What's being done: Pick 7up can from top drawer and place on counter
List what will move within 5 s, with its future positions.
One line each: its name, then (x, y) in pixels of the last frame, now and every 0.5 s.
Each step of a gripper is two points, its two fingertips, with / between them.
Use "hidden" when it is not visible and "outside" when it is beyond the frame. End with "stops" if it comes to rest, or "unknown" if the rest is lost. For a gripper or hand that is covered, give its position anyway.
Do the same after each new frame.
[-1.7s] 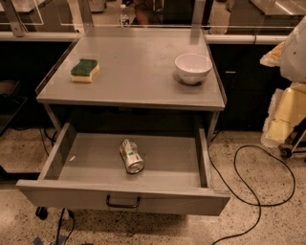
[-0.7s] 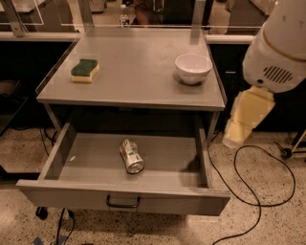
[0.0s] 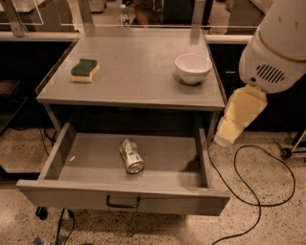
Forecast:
robot gripper with yellow fingers: (222, 143)/(245, 69) (181, 145)/(207, 78) (157, 142)/(185, 80) (142, 140)/(171, 82) (124, 143)/(155, 93) (112, 149)/(146, 104) (113, 156)/(148, 113) (112, 166)/(149, 125) (110, 167)/(148, 130) (107, 169)/(148, 137) (105, 171)/(149, 141)

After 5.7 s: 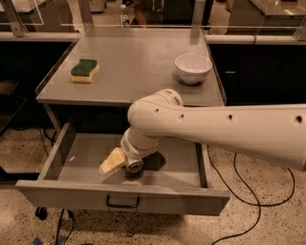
7up can: (131, 156) (131, 156) (131, 156) (131, 156) (131, 156) (133, 153) (131, 154) (130, 155) (131, 153) (139, 145) (143, 142)
robot gripper with yellow fingers: (102, 172)/(151, 146) (100, 169)/(151, 147) (106, 165)/(155, 145) (111, 166)/(156, 150) (116, 168)/(157, 154) (125, 166)/(147, 153) (126, 166)/(141, 152) (125, 167)/(139, 153) (126, 165)/(141, 151) (133, 158)/(149, 145) (137, 156)/(153, 144)

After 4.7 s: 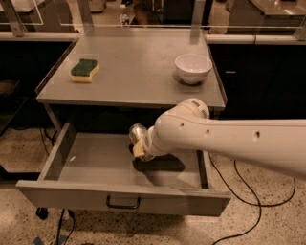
7up can: (142, 142) (142, 141) (148, 135) (158, 127) (161, 121) (164, 109) (175, 86) (165, 81) (154, 76) (151, 74) (144, 69)
robot gripper with yellow fingers: (135, 156)/(152, 143) (136, 155)/(152, 143) (141, 150)/(159, 139) (148, 142)/(169, 133) (150, 136)/(172, 127) (153, 124)/(176, 116) (162, 101)/(187, 94) (152, 96)/(177, 88) (141, 90)/(166, 83) (140, 89)/(163, 81) (134, 84)/(156, 75)

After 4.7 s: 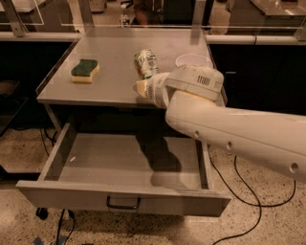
7up can: (148, 72) (141, 68) (139, 66) (140, 65) (139, 66) (139, 68) (138, 69) (133, 74) (131, 77) stops
robot gripper with yellow fingers: (138, 87)/(160, 79) (132, 83)/(153, 73) (131, 82)/(151, 71) (132, 83)/(151, 70) (133, 84)/(151, 71) (135, 85)/(151, 72) (136, 87)/(151, 72) (132, 91)/(144, 77) (131, 92)/(143, 78) stops

